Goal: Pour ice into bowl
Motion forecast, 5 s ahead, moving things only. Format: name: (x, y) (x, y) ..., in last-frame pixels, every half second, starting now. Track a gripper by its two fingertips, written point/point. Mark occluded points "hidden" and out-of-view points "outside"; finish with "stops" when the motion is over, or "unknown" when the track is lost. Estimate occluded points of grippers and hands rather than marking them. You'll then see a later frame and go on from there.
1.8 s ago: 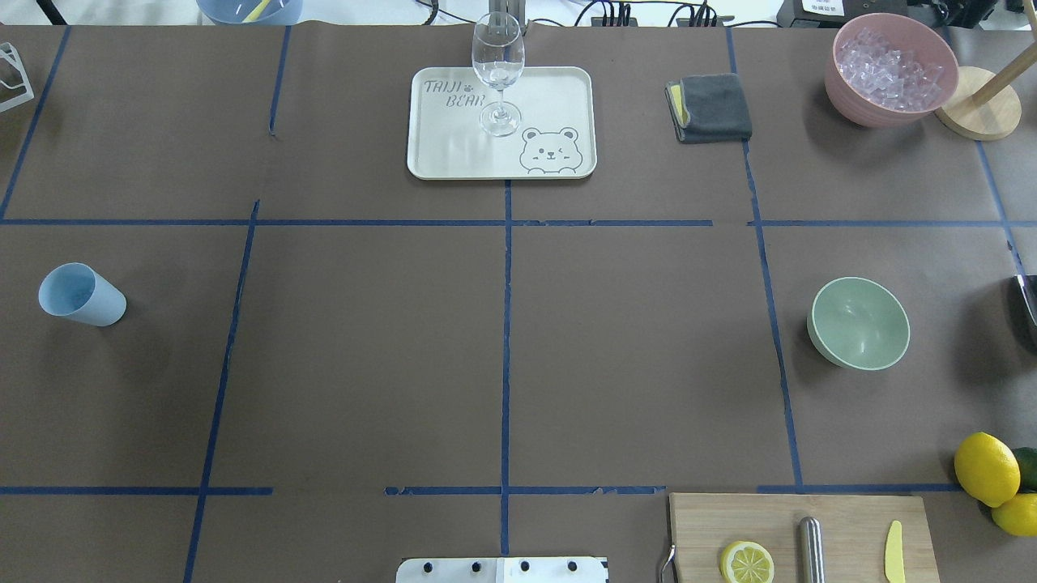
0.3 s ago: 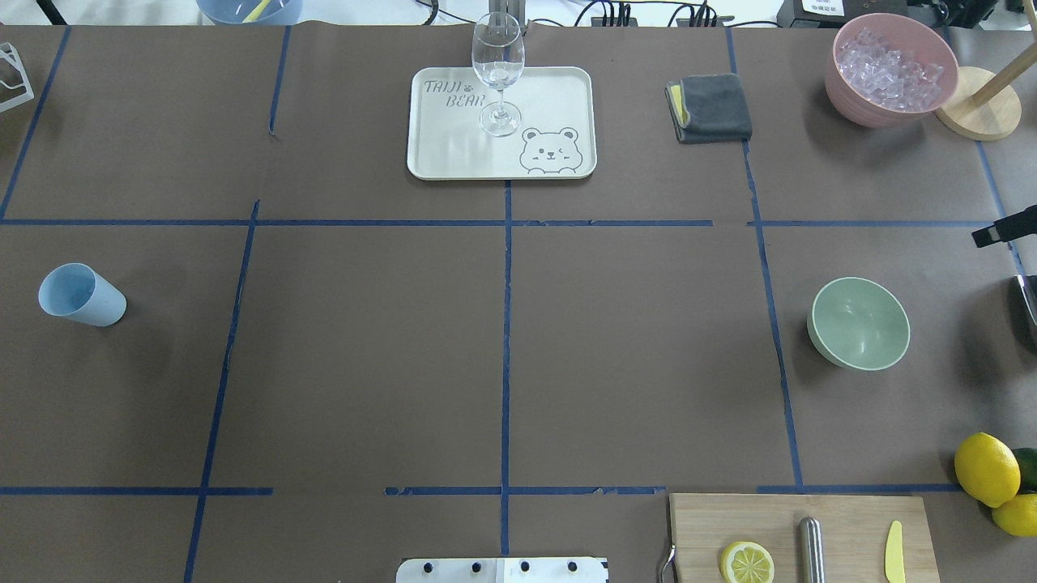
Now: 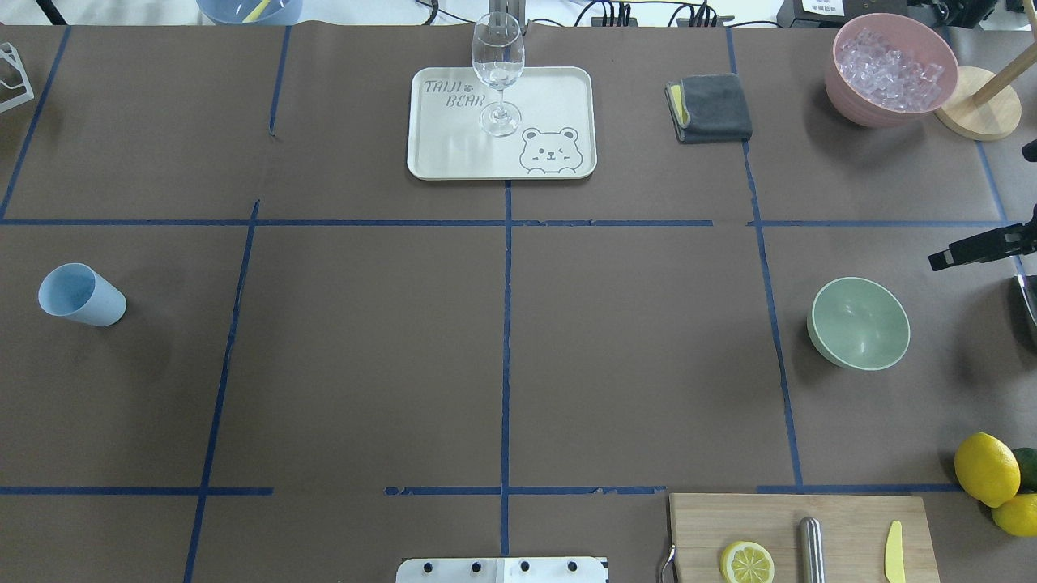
green bowl: (859, 324) (859, 324) (859, 324) (859, 324) (859, 324) (802, 309) (722, 291) (569, 292) (501, 306) (454, 316) (447, 317)
robot's right gripper: (937, 263)/(981, 255) (904, 315)/(950, 307) (884, 328)/(929, 322) (877, 325)/(913, 320) (889, 323)/(893, 322) (864, 305)/(866, 305) (753, 293)/(755, 293) (614, 298)/(617, 298) (515, 311)/(518, 311) (502, 327)/(505, 327) (491, 328)/(494, 329)

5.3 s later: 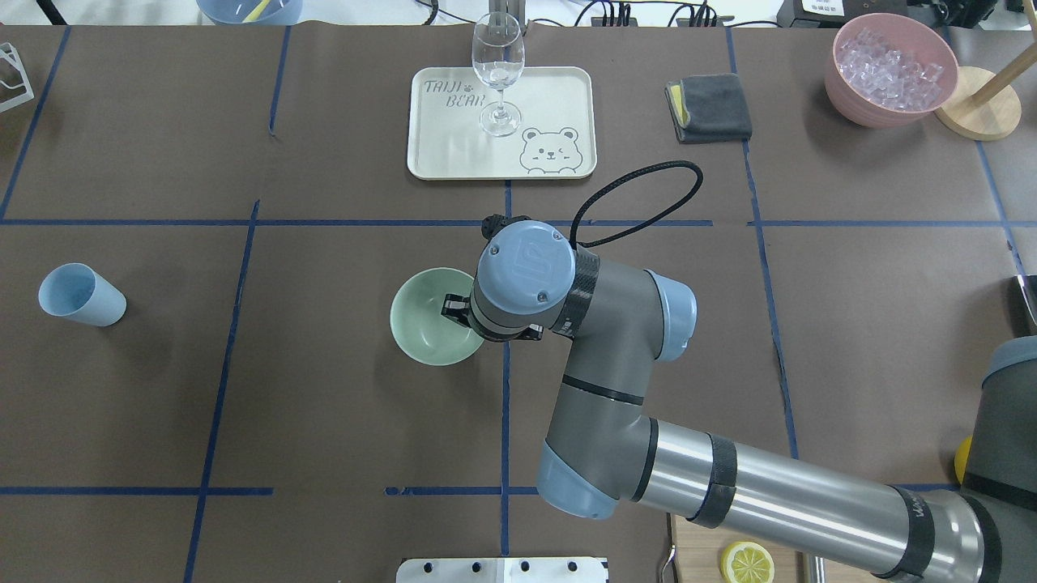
robot's left gripper: outside outside outside outside outside/(19, 243) outside/(28, 257) (2, 273)/(66, 276) (19, 302)/(84, 303) (19, 321)/(83, 320) (43, 325)/(107, 326) (54, 323)/(118, 323)
robot's right gripper: (486, 329)/(489, 330) (477, 326)/(494, 331) (455, 296)/(512, 314) (509, 239)/(572, 263) (539, 230)/(601, 250) (541, 228)/(603, 248) (542, 229)/(604, 248) (544, 228)/(606, 247) (584, 222)/(646, 239) (634, 225)/(697, 234) (688, 235)/(752, 239)

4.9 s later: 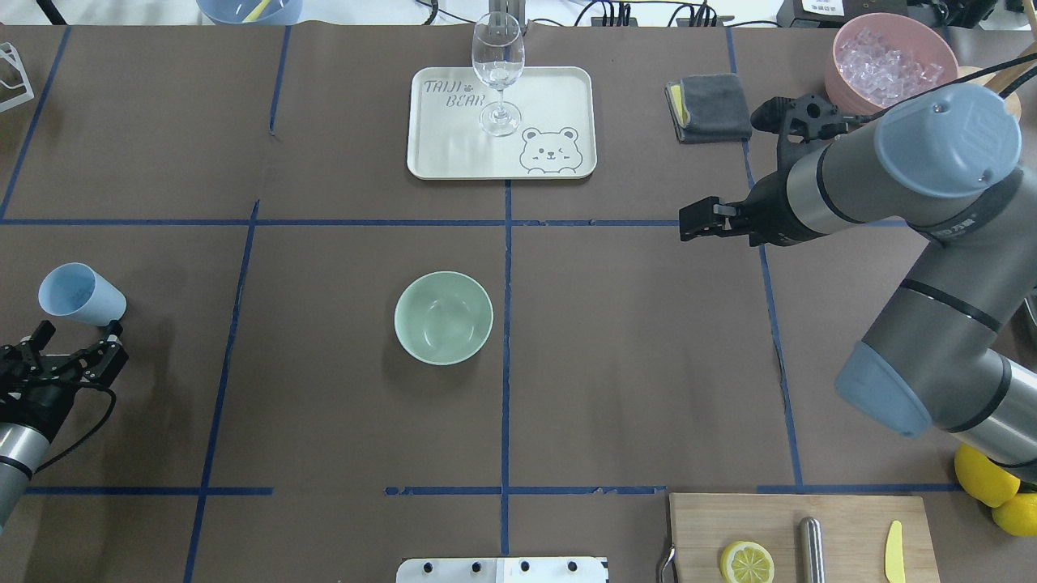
light blue cup: (83, 295) (83, 295) (83, 295) (83, 295) (83, 295) (83, 295) (91, 290) (114, 276) (136, 262) (172, 247) (243, 227)
robot's left gripper: (52, 324)/(116, 324) (60, 325)/(123, 326) (56, 321)/(120, 320) (59, 315)/(123, 314) (64, 312)/(126, 310) (66, 305)/(128, 303) (68, 293)/(129, 290) (84, 286)/(128, 283) (129, 264)/(172, 262) (166, 240)/(212, 243) (242, 215)/(290, 225)

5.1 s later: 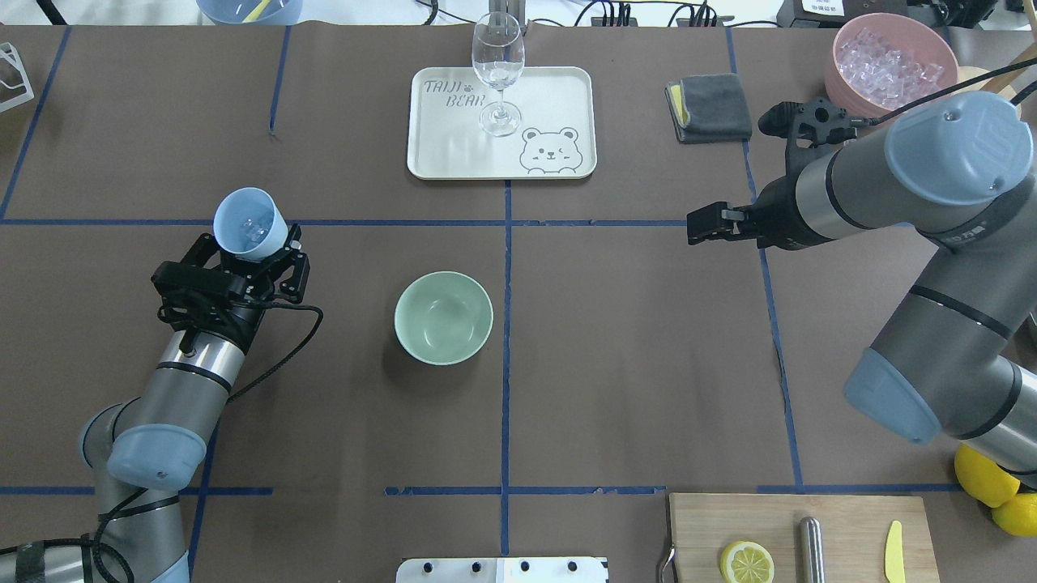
light blue cup: (251, 225) (322, 255) (375, 267) (382, 269) (386, 271) (388, 273) (389, 275) stops
ice cubes: (256, 232) (324, 260) (371, 271) (374, 272) hidden hidden hidden hidden (430, 302) (445, 326) (444, 327)
robot's left gripper: (248, 216)/(296, 227) (307, 239)/(353, 257) (351, 247)/(390, 272) (355, 241)/(388, 270) (361, 237)/(385, 268) (365, 234)/(380, 266) (373, 234)/(379, 266) (382, 232)/(377, 263) (386, 238)/(374, 267) stops

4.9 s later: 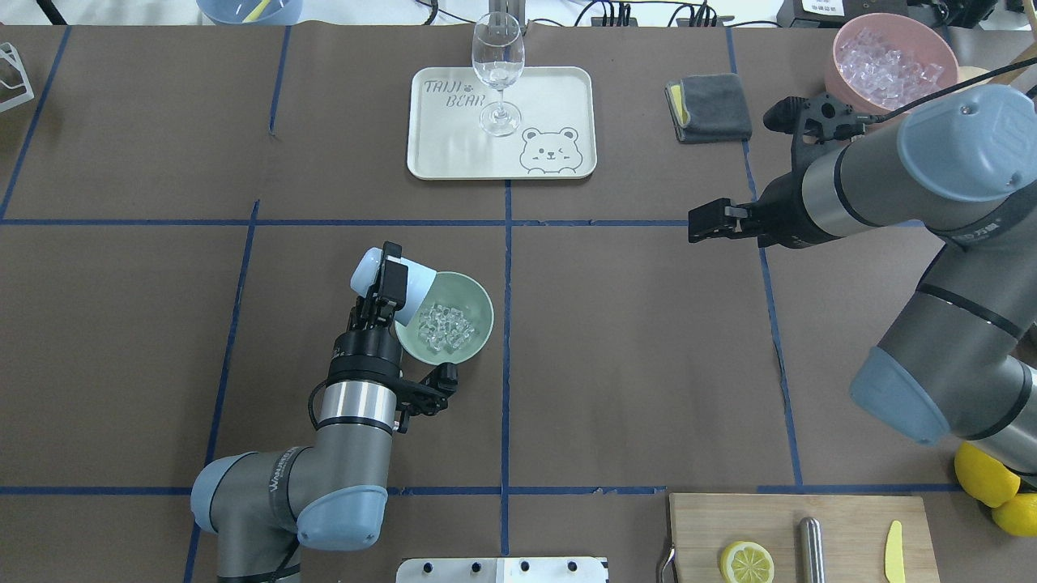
light blue cup: (394, 283) (361, 282) (327, 281) (257, 280) (210, 275) (177, 271) (134, 278) (85, 290) (59, 300) (53, 308) (69, 311)
robot's left gripper: (393, 244)/(375, 270) (378, 236)/(368, 263) (310, 239)/(312, 266) (243, 238)/(251, 264) (175, 233)/(206, 260) (126, 240)/(173, 266) (94, 261)/(145, 282) (81, 282)/(130, 293) (70, 293)/(112, 298) (63, 306)/(105, 310) (82, 306)/(124, 310)
robot's right gripper: (692, 235)/(756, 239) (694, 232)/(758, 237) (695, 228)/(759, 233) (694, 226)/(758, 231) (695, 227)/(759, 231) (695, 227)/(759, 231) (695, 227)/(759, 231) (692, 225)/(756, 230) (695, 224)/(759, 229) (718, 214)/(782, 220) (719, 213)/(784, 218)

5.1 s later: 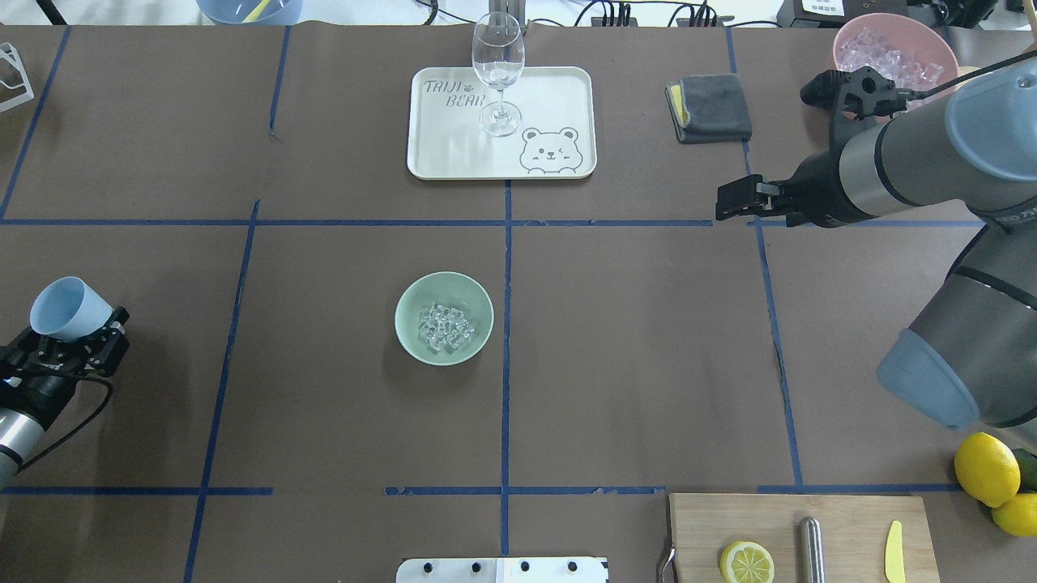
robot's left gripper: (82, 306)/(124, 310) (79, 306)/(121, 310) (82, 307)/(124, 311) (81, 308)/(123, 312) (81, 308)/(124, 313) (81, 308)/(124, 313) (80, 308)/(124, 313) (69, 310)/(123, 316) (66, 316)/(125, 325) (46, 329)/(105, 340) (45, 349)/(102, 364)

